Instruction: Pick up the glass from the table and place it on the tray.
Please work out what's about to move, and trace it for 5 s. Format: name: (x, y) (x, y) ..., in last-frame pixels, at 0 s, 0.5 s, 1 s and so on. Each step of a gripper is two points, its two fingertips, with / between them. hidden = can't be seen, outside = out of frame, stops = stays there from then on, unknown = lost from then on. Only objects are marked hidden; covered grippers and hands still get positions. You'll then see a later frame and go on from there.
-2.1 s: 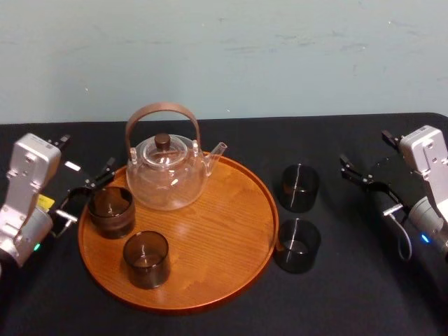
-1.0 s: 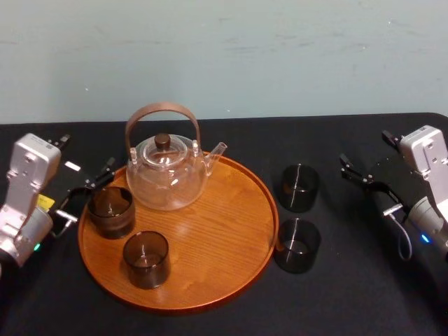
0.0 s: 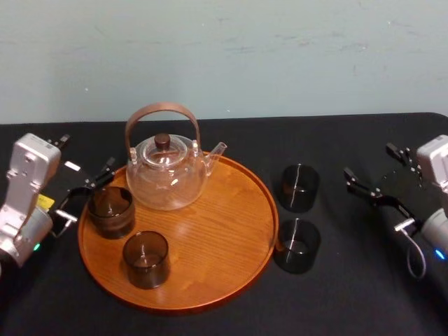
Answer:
robot's right gripper: (349, 168)/(388, 147) (353, 202)/(391, 179) (347, 233)/(381, 207) (332, 248)/(363, 220) (304, 262)/(333, 230) (308, 259)/(337, 227) (307, 259)/(337, 227) (301, 256)/(330, 226) (295, 257)/(323, 226) (290, 254)/(318, 224) (286, 251)/(313, 221)

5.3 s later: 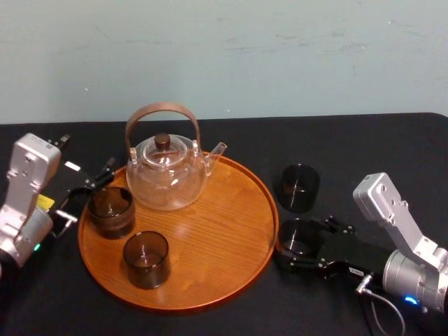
smoky glass cup: (298, 246) (298, 246) (298, 245) (298, 244) (293, 229) (287, 214) (266, 211) (238, 223) (222, 235) (218, 244) (218, 248)
robot's right gripper: (284, 251)/(312, 221) (283, 251)/(311, 221) (285, 249)/(309, 222) (285, 248)/(309, 222) (293, 230)/(318, 203) (283, 212)/(308, 182) (253, 218)/(276, 186) (223, 230)/(244, 196) (208, 243)/(227, 208) (205, 252)/(224, 218) (206, 256)/(225, 222)

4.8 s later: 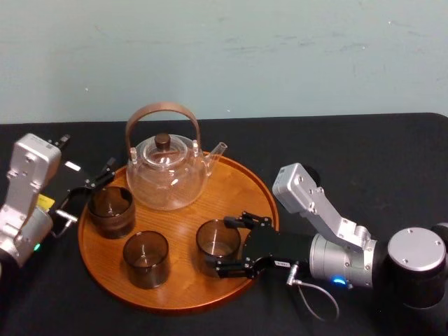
robot's right gripper: (206, 255)/(224, 221) (208, 257)/(226, 223) (207, 258)/(227, 221) (207, 258)/(228, 221) (216, 259)/(237, 222) (247, 266)/(267, 228) (285, 247)/(310, 215) (309, 230)/(337, 204) (320, 212)/(350, 191) (318, 198)/(349, 180) (307, 193)/(338, 174)

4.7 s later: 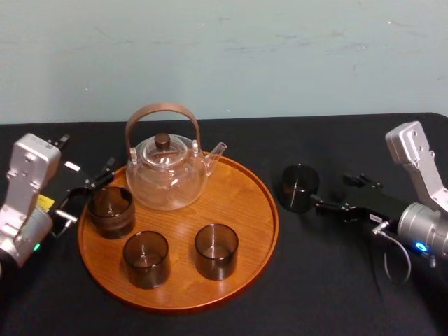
smoky glass cup: (299, 188) (299, 188) (299, 188) (298, 188) (298, 188) (298, 188) (298, 188) (298, 187) (299, 186) (302, 173) (291, 166)
robot's right gripper: (313, 195)/(344, 177) (304, 192)/(334, 173) (294, 189)/(323, 170) (286, 187)/(315, 168) (284, 187)/(313, 169) (285, 188)/(314, 171) (286, 189)/(314, 171) (287, 188)/(312, 171) (288, 186)/(313, 170) (289, 174)/(316, 155) (279, 168)/(305, 147)

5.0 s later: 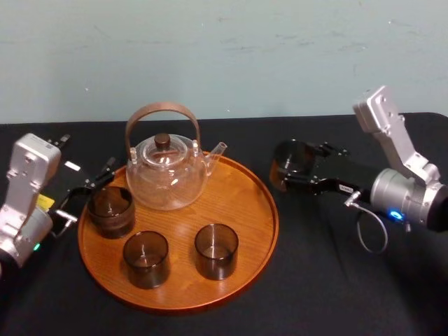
smoky glass cup: (291, 166) (264, 171) (248, 181) (243, 191) (243, 194) (244, 196) stops
robot's right gripper: (279, 168)/(305, 147) (250, 175)/(274, 152) (234, 185)/(257, 162) (232, 195)/(254, 172) (231, 198)/(254, 175) (232, 200)/(254, 177) (231, 202)/(256, 176) (231, 201)/(256, 176) (240, 200)/(265, 175) (264, 202)/(290, 177) (298, 196)/(326, 172)

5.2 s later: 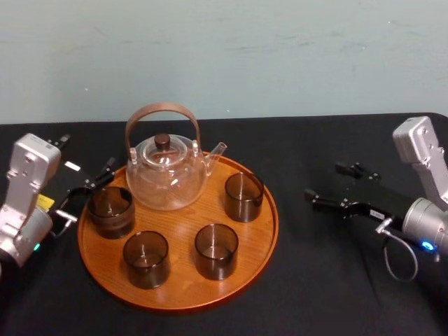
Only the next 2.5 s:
robot's right gripper: (309, 187)/(340, 164) (331, 165)/(365, 149) (337, 156)/(372, 144) stops

